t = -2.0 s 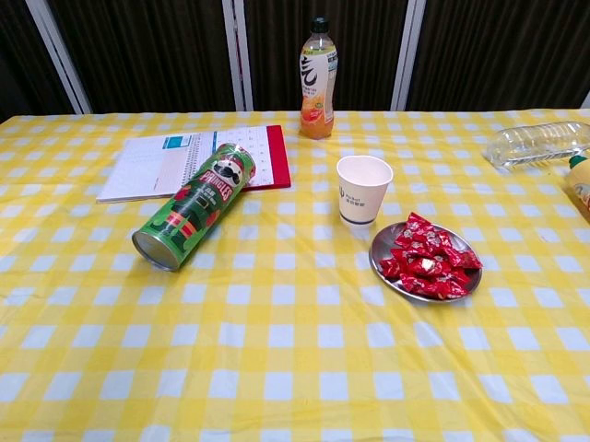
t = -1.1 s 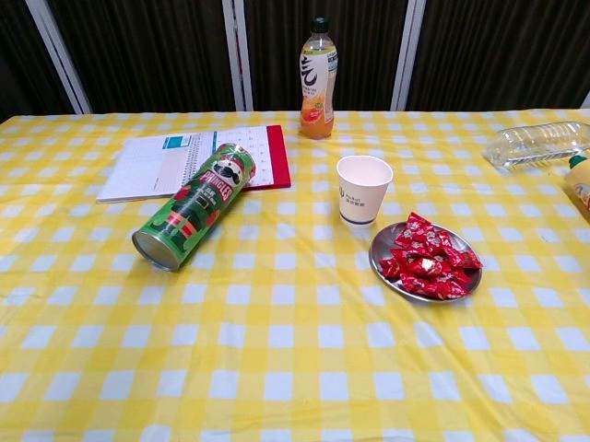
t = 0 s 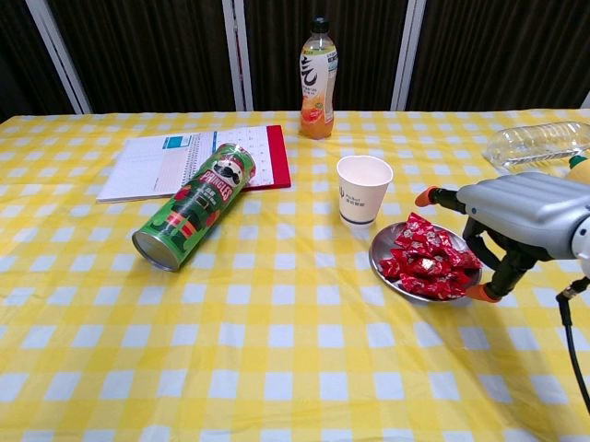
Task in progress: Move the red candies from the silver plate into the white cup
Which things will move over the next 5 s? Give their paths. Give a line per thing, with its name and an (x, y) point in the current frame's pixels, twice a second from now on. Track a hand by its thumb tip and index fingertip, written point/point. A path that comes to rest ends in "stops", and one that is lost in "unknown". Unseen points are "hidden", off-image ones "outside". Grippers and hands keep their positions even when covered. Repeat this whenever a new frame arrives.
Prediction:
red candy: (427, 267) (427, 267) (427, 267) (425, 264) (421, 262) (416, 252) (411, 212) (394, 155) (366, 153) (348, 161) (359, 159)
red candy: (407, 241) (407, 241) (407, 241) (404, 245) (397, 252) (384, 250) stops
red candy: (417, 227) (417, 227) (417, 228) (416, 233) (412, 243) (399, 241) stops
red candy: (436, 239) (436, 239) (436, 239) (433, 239) (427, 238) (424, 234) stops
right robot hand: (467, 292)/(418, 203) (447, 297)/(405, 214) (440, 297)/(401, 216) (440, 292)/(407, 222) (434, 290)/(408, 238) (416, 264)/(407, 238) (409, 223)/(411, 208) (391, 164)/(394, 150) (365, 163)/(367, 150) (351, 168)/(349, 157) (348, 169)/(341, 147)

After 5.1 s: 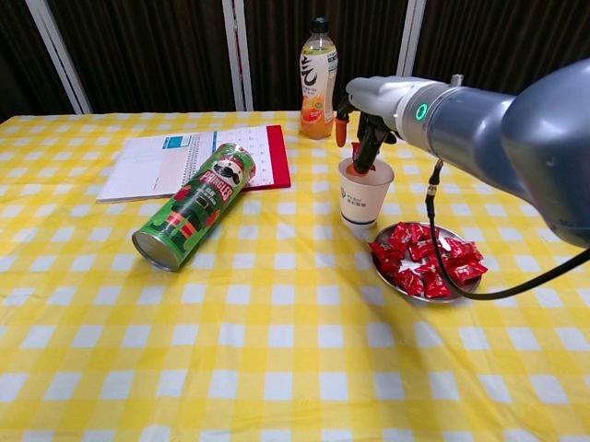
red candy: (362, 158) (360, 185) (360, 185) (360, 185) (360, 185) (360, 185) (360, 185) (360, 185) hidden hidden hidden
red candy: (426, 250) (426, 250) (426, 250) (426, 250) (430, 253) (437, 259) (427, 222) (388, 160) (361, 160) (363, 157) hidden
red candy: (423, 233) (423, 233) (423, 233) (423, 233) (419, 233) (409, 234) stops
red candy: (463, 250) (463, 250) (463, 250) (463, 250) (461, 251) (456, 253) (451, 251) stops
right robot hand: (348, 169)/(340, 145) (343, 163)/(336, 131) (372, 200)/(346, 141) (434, 264)/(400, 195) (443, 278)/(419, 225) (435, 273)/(431, 252) (421, 231)/(424, 216) (383, 170)/(385, 156) (360, 169)/(359, 156) (359, 165)/(351, 146) (356, 170)/(346, 136)

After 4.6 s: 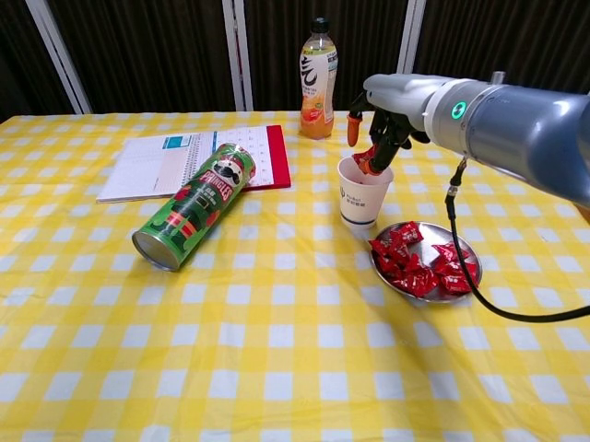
red candy: (365, 157) hidden (362, 185) stops
red candy: (384, 249) (384, 249) (384, 249) (384, 249) (384, 249) (384, 249) (386, 252) (401, 243) (397, 182) (381, 143) (361, 155)
red candy: (398, 250) (398, 250) (398, 250) (398, 250) (398, 250) (399, 250) (405, 254) (421, 245) (417, 184) (400, 145) (378, 157)
right robot hand: (360, 165)/(352, 145) (355, 171)/(345, 134) (383, 227)/(355, 170) (417, 283)/(384, 221) (412, 287)/(385, 230) (399, 280)/(381, 230) (408, 274)/(397, 247) (414, 256)/(417, 245) (408, 194)/(415, 187) (392, 155)/(399, 147) (371, 168)/(377, 159)

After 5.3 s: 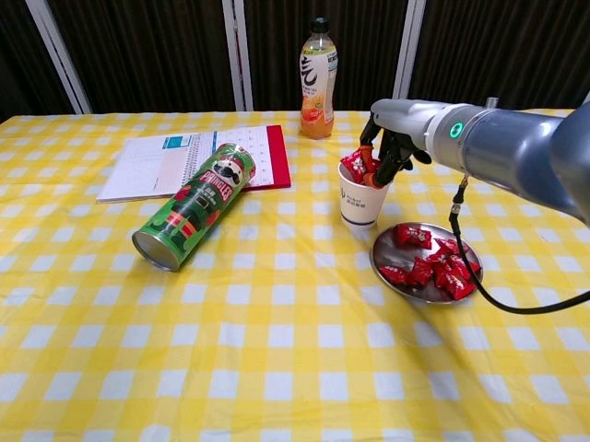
silver plate: (427, 262) (427, 262) (427, 262) (427, 262) (427, 262) (427, 262) (427, 262) (431, 271) (434, 277) stops
red candy: (356, 166) (356, 180) stops
red candy: (372, 167) (367, 166) (362, 184) stops
red candy: (414, 237) (414, 237) (414, 237) (414, 237) (414, 237) (414, 237) (421, 245) (421, 258) (410, 245) (396, 193) (365, 157)
red candy: (451, 248) (451, 248) (451, 248) (451, 248) (451, 248) (450, 248) (446, 248) (437, 246) (424, 227) (410, 175) (377, 140)
red candy: (396, 274) (396, 274) (396, 274) (396, 274) (396, 274) (396, 274) (397, 274) (408, 290) (416, 301) stops
red candy: (420, 272) (420, 272) (420, 272) (420, 272) (420, 272) (420, 272) (419, 273) (419, 280) stops
right robot hand: (365, 179)/(371, 169) (362, 178)/(357, 170) (363, 175)/(350, 139) (377, 181)/(359, 132) (416, 256)/(392, 196) (436, 290)/(410, 225) (440, 278)/(423, 236) (433, 263)/(426, 249) (419, 240)/(416, 234) (405, 188)/(402, 182) (373, 152)/(370, 146)

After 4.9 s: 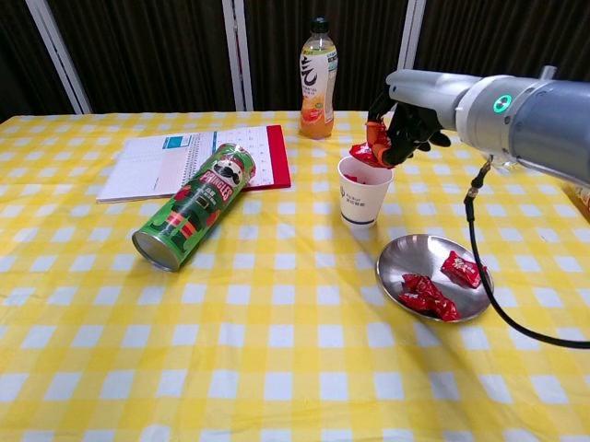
red candy: (367, 155) (355, 167) (348, 177) stops
red candy: (380, 137) (368, 152) (362, 164) (364, 166) stops
right robot hand: (375, 149)/(372, 143) (363, 164)/(361, 158) (356, 176)/(355, 169) (358, 176)/(352, 169) (359, 174)/(348, 166) (358, 168)/(345, 157) (360, 149)/(346, 137) (399, 175)/(381, 142) (434, 263)/(408, 208) (436, 316)/(407, 253) (425, 319)/(402, 259)

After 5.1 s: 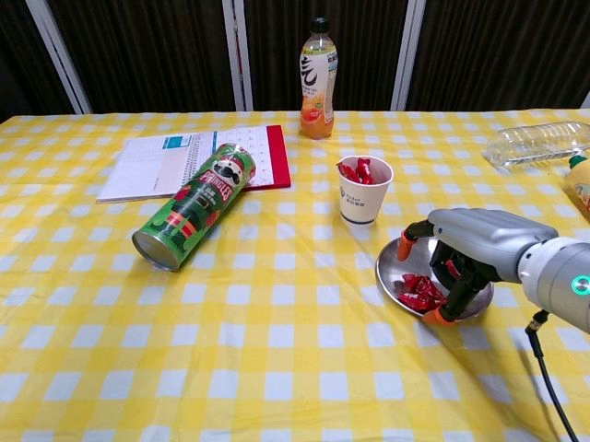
red candy: (415, 301) (404, 286) (403, 283) (404, 282) (403, 270) (404, 208) (384, 160) (357, 158) (347, 166) (351, 167) (353, 168)
red candy: (419, 285) (419, 277) (419, 277) (425, 277) (425, 265) (428, 203) (407, 154) (378, 152) (367, 163) stops
right robot hand: (423, 318)/(401, 259) (410, 294)/(397, 253) (415, 294)/(406, 257) (422, 287)/(417, 267) (424, 273)/(420, 259) (426, 211)/(423, 197) (405, 161)/(403, 148) (375, 159)/(374, 148) (364, 170)/(363, 159) (370, 168)/(367, 157) (378, 168)/(370, 155)

